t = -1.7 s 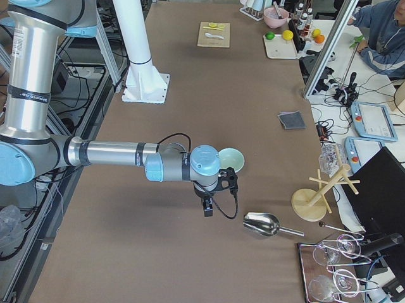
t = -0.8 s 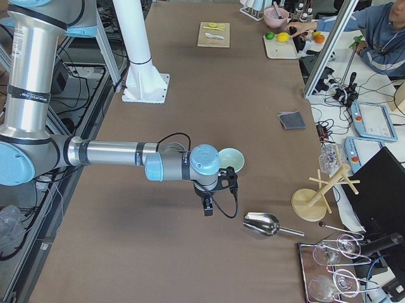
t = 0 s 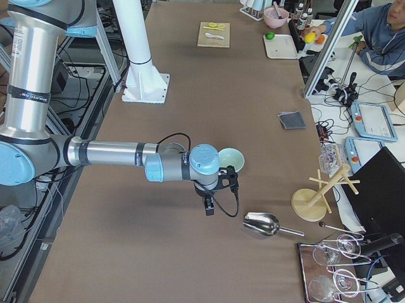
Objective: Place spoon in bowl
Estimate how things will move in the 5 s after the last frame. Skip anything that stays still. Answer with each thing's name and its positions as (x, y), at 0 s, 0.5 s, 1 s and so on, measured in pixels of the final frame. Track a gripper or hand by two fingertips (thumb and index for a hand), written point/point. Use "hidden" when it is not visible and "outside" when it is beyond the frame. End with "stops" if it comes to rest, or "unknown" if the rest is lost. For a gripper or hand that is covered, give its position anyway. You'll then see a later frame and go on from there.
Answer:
pale green bowl: (230, 160) (230, 160) (230, 160) (230, 160) (230, 160) (230, 160) (230, 161) (230, 162) (231, 159) (231, 156) (227, 121)
yellow lemon: (310, 38) (331, 32) (351, 26) (358, 22) (360, 18) (362, 14) (362, 16) (362, 17) (363, 17) (364, 16) (360, 19)
left gripper: (210, 215)/(209, 210) (210, 216)/(209, 211) (211, 216)/(209, 211) (213, 210)/(211, 205) (215, 202)/(214, 197) (217, 193)/(217, 188) (234, 182)/(233, 177) (238, 178)/(238, 174) (239, 175)/(238, 171) (239, 171)/(238, 168) (233, 134)/(233, 131)
right gripper: outside outside outside outside outside (227, 16)/(227, 14) (226, 18)/(226, 16) (225, 19)/(225, 17) (224, 19)/(224, 17) (224, 19)/(224, 17) (219, 28)/(219, 27)
hand on the left: (313, 35)/(303, 36) (331, 29)/(324, 32) (348, 24)/(344, 27) (355, 20)/(351, 23) (357, 16)/(353, 19) (359, 13)/(355, 15) stops
hand on the right: (358, 45)/(356, 51) (359, 37)/(354, 41) (360, 29)/(352, 30) (362, 23)/(354, 24) (364, 18)/(357, 18) (366, 13)/(360, 12) (365, 14)/(357, 18) (365, 14)/(356, 20) (366, 15)/(357, 19) (368, 16)/(359, 17) (366, 15)/(359, 15)

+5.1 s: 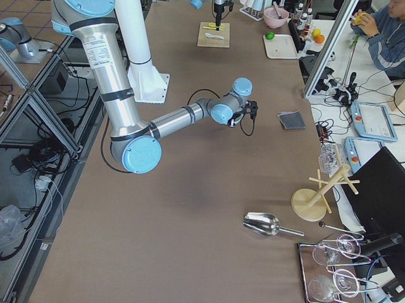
pale green bowl: (226, 114) (223, 107) (219, 99) (216, 91) hidden hidden hidden hidden (216, 91) stops
white spoon: (214, 36) (214, 36) (214, 36) (214, 36) (216, 40) (219, 44) (220, 52) (218, 68) (217, 83) (219, 87) (221, 90)
left gripper: (232, 127)/(232, 124) (228, 117)/(228, 114) (225, 107)/(225, 104) (222, 97)/(222, 94) (223, 100)/(223, 97) (225, 104)/(225, 101) (228, 113)/(228, 109) (233, 130)/(233, 126) (237, 146)/(238, 142) (239, 158)/(239, 153) (241, 170)/(241, 166)
right gripper: (218, 30)/(218, 28) (218, 33)/(218, 31) (218, 36)/(218, 34) (219, 38)/(219, 36) (222, 42)/(222, 40) (225, 46)/(225, 45) (227, 54)/(227, 52) (226, 68)/(226, 67) (225, 80)/(225, 79) (226, 64)/(226, 62) (228, 47)/(228, 45)
hand on the right: (366, 15)/(359, 15) (366, 16)/(358, 18) (366, 17)/(357, 20) (366, 18)/(355, 22) (368, 17)/(358, 19) (369, 15)/(361, 16) (370, 15)/(363, 13) (372, 15)/(365, 14) stops

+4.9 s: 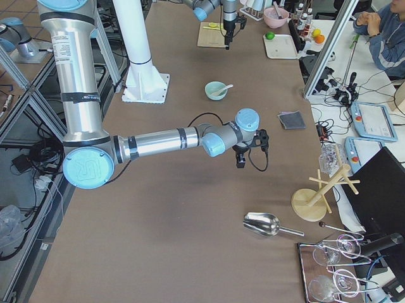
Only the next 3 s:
yellow lemon: hidden (368, 19) (341, 23) (316, 27) stops
left gripper: (240, 168)/(240, 163) (247, 189)/(246, 184) (246, 197)/(246, 192) (244, 202)/(243, 197) (238, 203)/(237, 198) (231, 203)/(231, 198) (227, 204)/(227, 199)
right gripper: (227, 50)/(227, 47) (231, 25)/(231, 23) (228, 14)/(228, 12) (225, 7)/(225, 6) (226, 7)/(226, 5) stops
hand on the left: (364, 15)/(359, 17) (366, 12)/(361, 17) (342, 19)/(337, 20) (322, 26)/(317, 22) (333, 24)/(329, 22) (345, 21)/(341, 21) (353, 20)/(349, 21)
hand on the right: (373, 14)/(367, 14) (373, 13)/(368, 12) (371, 19)/(366, 20) (370, 24)/(366, 26) (377, 19)/(373, 21) (384, 15)/(380, 15) (389, 12)/(384, 11)

